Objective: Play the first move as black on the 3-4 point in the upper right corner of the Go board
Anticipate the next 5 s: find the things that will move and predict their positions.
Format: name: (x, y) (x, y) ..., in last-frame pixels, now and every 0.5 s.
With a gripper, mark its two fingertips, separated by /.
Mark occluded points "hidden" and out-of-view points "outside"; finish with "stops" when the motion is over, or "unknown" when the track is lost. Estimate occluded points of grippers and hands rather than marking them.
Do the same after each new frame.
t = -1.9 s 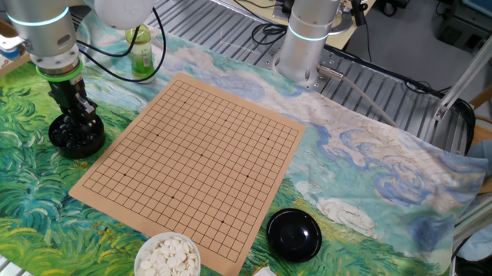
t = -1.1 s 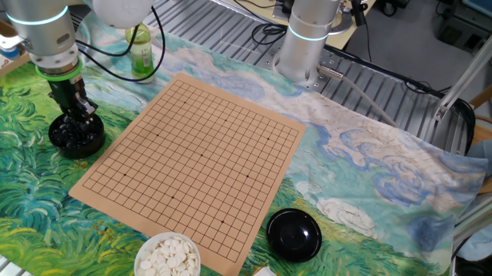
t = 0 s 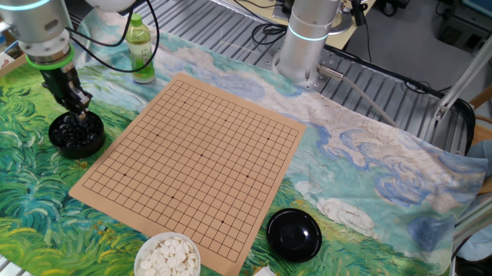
gripper: (81, 119)/(79, 118) (81, 119)/(78, 118) (84, 127)/(82, 126) (87, 129)/(82, 126) (85, 129)/(80, 126) (86, 129)/(81, 125) (83, 127)/(83, 127) (86, 128)/(81, 125) (85, 130)/(79, 126) (86, 130)/(80, 127) (83, 127)/(81, 125)

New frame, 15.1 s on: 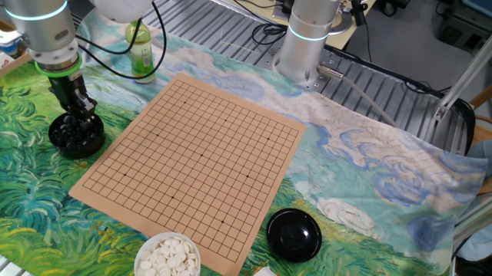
gripper: (87, 126)/(81, 123) (86, 127)/(81, 123) (85, 125)/(80, 122) (83, 127)/(77, 124) (90, 128)/(84, 125) (97, 126)/(91, 123) (96, 127)/(90, 124) (98, 124)/(92, 121) (96, 128)/(90, 125) (85, 134)/(79, 131) (81, 136)/(75, 133)

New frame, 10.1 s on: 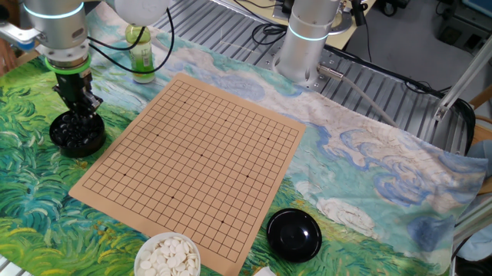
gripper: (86, 123)/(84, 121) (85, 125)/(79, 121) (74, 129)/(68, 125) (72, 130)/(66, 127) (72, 133)/(65, 130) (73, 133)/(67, 130) (80, 129)/(74, 126) (76, 130)/(70, 127) (68, 128)/(62, 125) (77, 129)/(71, 126) (86, 130)/(81, 126)

